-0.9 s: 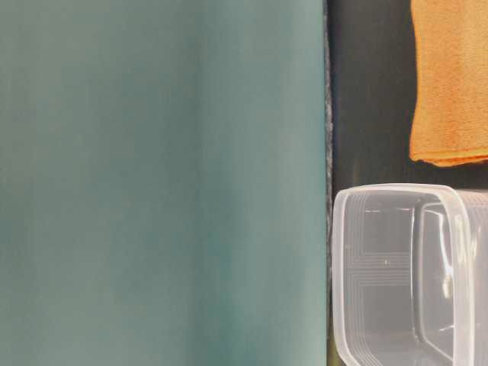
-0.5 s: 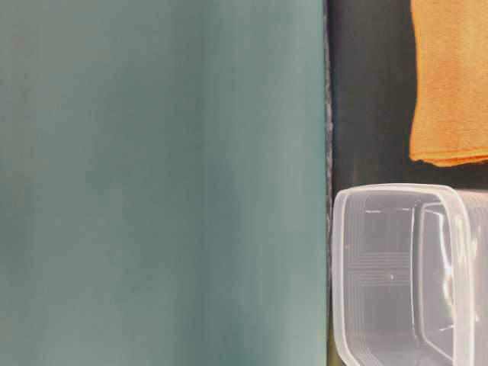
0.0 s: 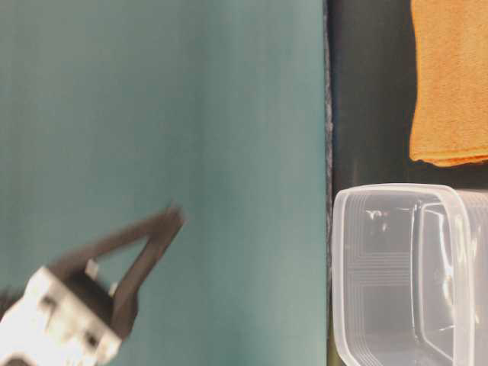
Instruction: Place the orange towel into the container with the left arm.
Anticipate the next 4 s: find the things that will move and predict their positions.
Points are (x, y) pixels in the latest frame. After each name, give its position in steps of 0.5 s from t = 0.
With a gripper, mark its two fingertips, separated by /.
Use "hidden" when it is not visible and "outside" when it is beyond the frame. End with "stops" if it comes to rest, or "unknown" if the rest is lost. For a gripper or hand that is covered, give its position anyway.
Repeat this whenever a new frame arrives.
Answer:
orange towel: (453, 80) (453, 80) (455, 83) (457, 86) (396, 144) (287, 241) (307, 278) (322, 280) (396, 280)
black and white robot gripper: (181, 214)/(174, 207) (281, 68)/(275, 59) (361, 58)/(356, 50) (440, 50)/(437, 43) (400, 113)/(397, 106) (270, 228)/(267, 223) (285, 279)/(282, 273) (300, 282)/(297, 276) (310, 283)/(294, 270)

